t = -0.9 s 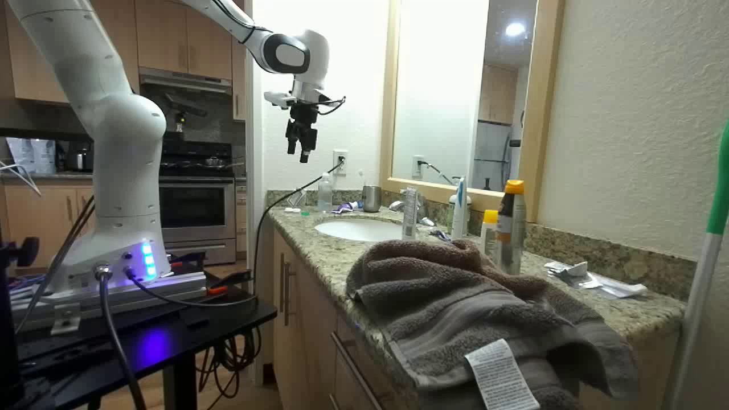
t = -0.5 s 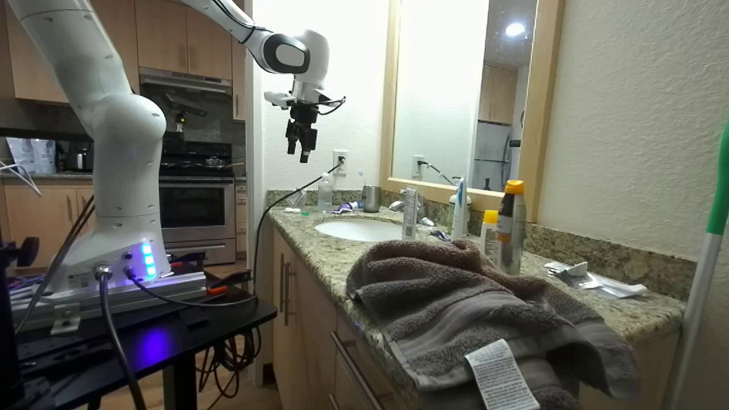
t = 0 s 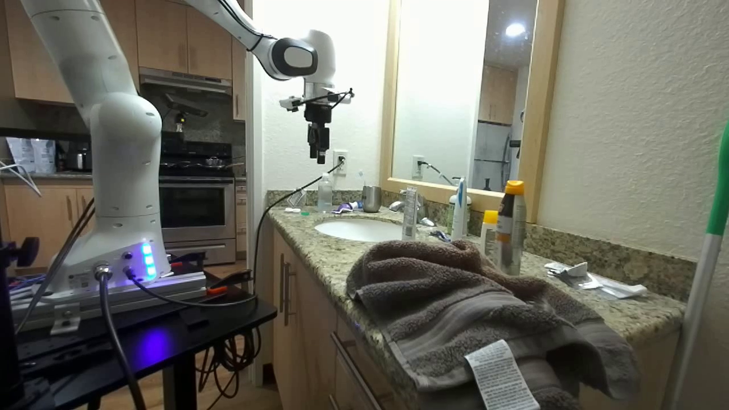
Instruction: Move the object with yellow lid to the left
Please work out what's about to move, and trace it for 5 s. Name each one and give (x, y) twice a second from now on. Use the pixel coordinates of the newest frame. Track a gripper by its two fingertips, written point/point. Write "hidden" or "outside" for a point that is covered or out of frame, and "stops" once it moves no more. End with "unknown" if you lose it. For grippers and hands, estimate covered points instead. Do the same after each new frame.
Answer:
grey tube with yellow lid: (410, 216) (410, 216) (410, 216) (410, 216) (410, 216) (410, 216) (410, 216) (410, 216) (410, 214) (406, 198) (392, 149)
gripper: (321, 164)/(313, 159) (344, 160)/(340, 156) (357, 162)/(360, 159) (377, 167)/(386, 164) (382, 173)/(398, 169) (398, 185)/(423, 181) (396, 197)/(422, 194) (398, 203)/(420, 201) (406, 205)/(413, 204) (409, 186)/(411, 186) (392, 133)/(392, 133)

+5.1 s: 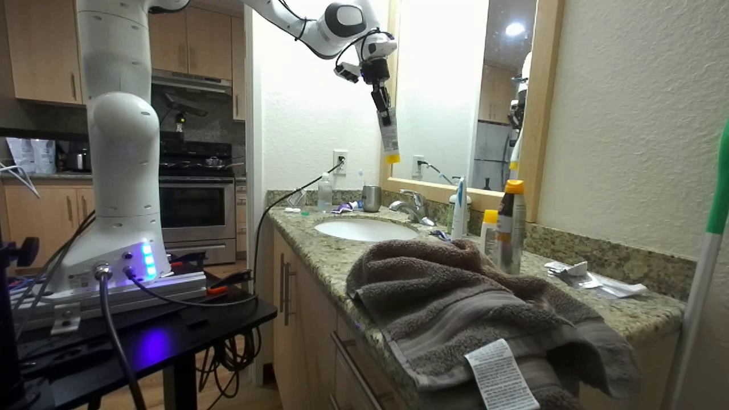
grey tube with yellow lid: (388, 136) (385, 130) (385, 130) (390, 135) (393, 141) (392, 154) (391, 168) (391, 173) (393, 183) (394, 193) (396, 198)
gripper: (389, 125)/(389, 125) (385, 119)/(385, 119) (384, 118)/(384, 118) (392, 122)/(391, 122) (392, 128)/(391, 128) (392, 147)/(392, 147) (390, 160)/(390, 160) (390, 163)/(390, 163) (390, 180)/(389, 180) (394, 184)/(393, 184) (397, 189)/(397, 188)

